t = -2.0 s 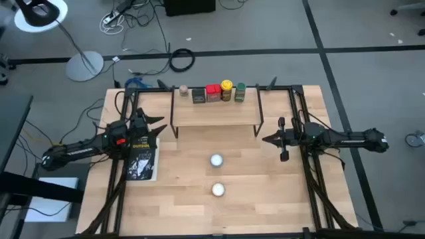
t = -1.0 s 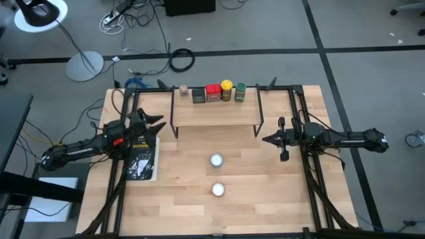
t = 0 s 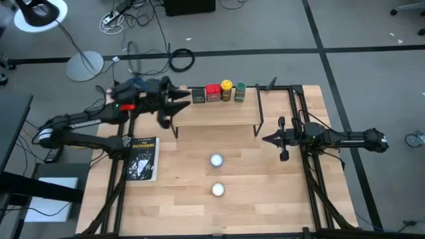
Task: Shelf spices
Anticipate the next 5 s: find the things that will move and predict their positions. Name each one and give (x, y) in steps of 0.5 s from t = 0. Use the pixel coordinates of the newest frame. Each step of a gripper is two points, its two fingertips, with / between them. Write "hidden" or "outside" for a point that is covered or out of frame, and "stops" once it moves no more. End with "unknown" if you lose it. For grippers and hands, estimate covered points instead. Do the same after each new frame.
robot's left gripper: (192, 91)/(192, 100) (192, 75)/(193, 85) (187, 66)/(190, 75) (173, 71)/(178, 78) (172, 73)/(178, 83) (179, 78)/(182, 90) (181, 82)/(184, 96) (181, 79)/(186, 92) (184, 88)/(188, 99) (183, 93)/(185, 99) (184, 94)/(186, 101)
robot's right gripper: (262, 139)/(262, 138) (267, 135)/(267, 135) (274, 109)/(274, 109) (263, 105)/(263, 105) (264, 101)/(264, 101) (263, 104)/(264, 100) (263, 110)/(265, 94) (262, 112)/(265, 93) (262, 111)/(265, 92) (258, 111)/(262, 93) (257, 112)/(260, 95)

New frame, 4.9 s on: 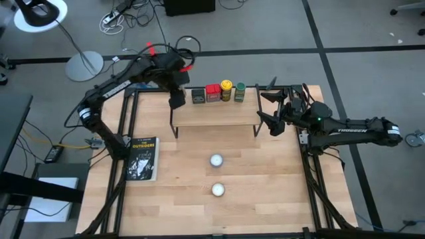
small pink salt jar: (183, 90) hidden hidden hidden hidden hidden hidden (183, 157) stops
robot's left gripper: (182, 90)/(185, 97) (191, 130)/(191, 139) (183, 152)/(184, 159) (184, 154)/(185, 161) (186, 152)/(188, 161) (187, 151)/(189, 162) (197, 144)/(198, 156) (190, 99)/(194, 113) (188, 84)/(193, 100) (192, 84)/(197, 100) (196, 89)/(199, 102)
robot's right gripper: (257, 112)/(260, 94) (259, 118)/(259, 100) (262, 121)/(261, 103) (262, 119)/(261, 102) (263, 123)/(261, 105) (262, 123)/(261, 104) (262, 123)/(261, 104) (263, 122)/(262, 103) (263, 122)/(262, 104) (263, 124)/(261, 106) (263, 126)/(261, 108)

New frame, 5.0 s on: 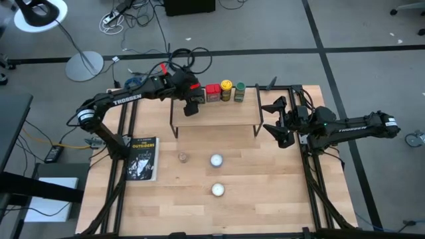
black spice tin: (199, 96) (197, 94) (200, 108) (202, 138) (200, 155) stops
robot's left gripper: (196, 89)/(199, 102) (195, 94)/(196, 98) (197, 104)/(198, 109) (201, 138)/(201, 143) (200, 155)/(200, 160) (197, 154)/(198, 159) (200, 154)/(200, 159) (199, 154)/(200, 159) (199, 153)/(200, 161) (199, 142)/(201, 150) (193, 105)/(199, 114)
robot's right gripper: (263, 126)/(261, 108) (263, 126)/(261, 108) (263, 125)/(261, 107) (265, 127)/(262, 109) (266, 129)/(263, 111) (266, 129)/(263, 111) (266, 128)/(263, 110) (266, 128)/(263, 110) (266, 128)/(263, 110) (265, 139)/(262, 118) (260, 127)/(261, 108)

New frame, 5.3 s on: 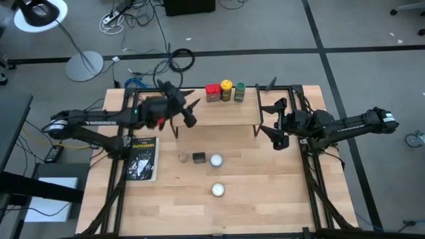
red-lidded spice tin: (213, 93) (213, 93) (213, 93) (213, 93) (214, 90) (210, 95) (214, 119) (221, 140) (223, 144) (221, 143) (220, 142)
robot's left gripper: (195, 90)/(200, 98) (198, 85)/(205, 95) (203, 87)/(210, 98) (208, 87)/(215, 97) (209, 88)/(213, 93) (202, 80)/(206, 87) (211, 119)/(213, 127) (219, 138)/(220, 146) (220, 140)/(222, 148) (217, 138)/(219, 145) (215, 138)/(218, 145)

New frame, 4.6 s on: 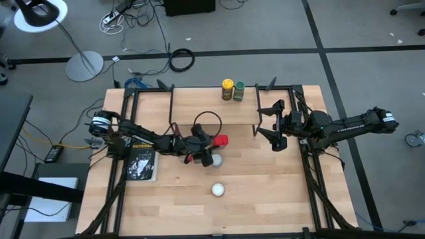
green-lidded spice jar: (239, 92) (239, 92) (239, 92) (239, 92) (239, 92) (239, 92) (239, 92) (239, 96) (242, 116) (242, 140) (239, 152)
robot's left gripper: (216, 138)/(219, 145) (215, 137)/(218, 146) (216, 136)/(221, 147) (219, 123)/(224, 135) (195, 100)/(203, 113) (183, 97)/(191, 109) (183, 100)/(192, 112) stops
robot's right gripper: (257, 129)/(257, 111) (257, 129)/(257, 111) (257, 129)/(257, 111) (253, 116)/(258, 101) (243, 102)/(251, 91) (235, 92)/(244, 82) (231, 91)/(241, 83) (232, 94)/(237, 88) (235, 113)/(239, 106) (236, 148)/(237, 139) (233, 156)/(235, 148)

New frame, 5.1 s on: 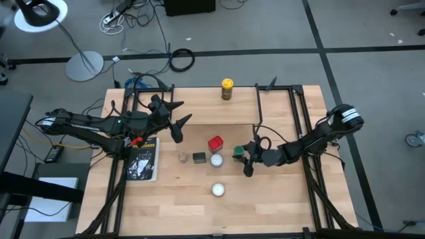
yellow-lidded spice jar: (227, 90) (227, 90) (227, 90) (227, 90) (227, 90) (226, 89) (225, 88) (224, 87) (214, 102) (208, 111) (207, 110)
robot's left gripper: (184, 102)/(192, 114) (184, 102)/(192, 114) (184, 102)/(192, 114) (184, 102)/(192, 114) (184, 103)/(192, 114) (184, 103)/(192, 115) (184, 103)/(192, 115) (184, 103)/(192, 115) (184, 103)/(192, 115) (185, 105)/(192, 117) (191, 108)/(199, 120)
robot's right gripper: (233, 156)/(235, 148) (232, 156)/(235, 148) (230, 156)/(233, 145) (223, 148)/(226, 136) (221, 106)/(230, 95) (223, 89)/(231, 79) (223, 87)/(230, 78) (219, 86)/(226, 77) (218, 92)/(225, 83) (214, 99)/(219, 88) (214, 114)/(216, 101)

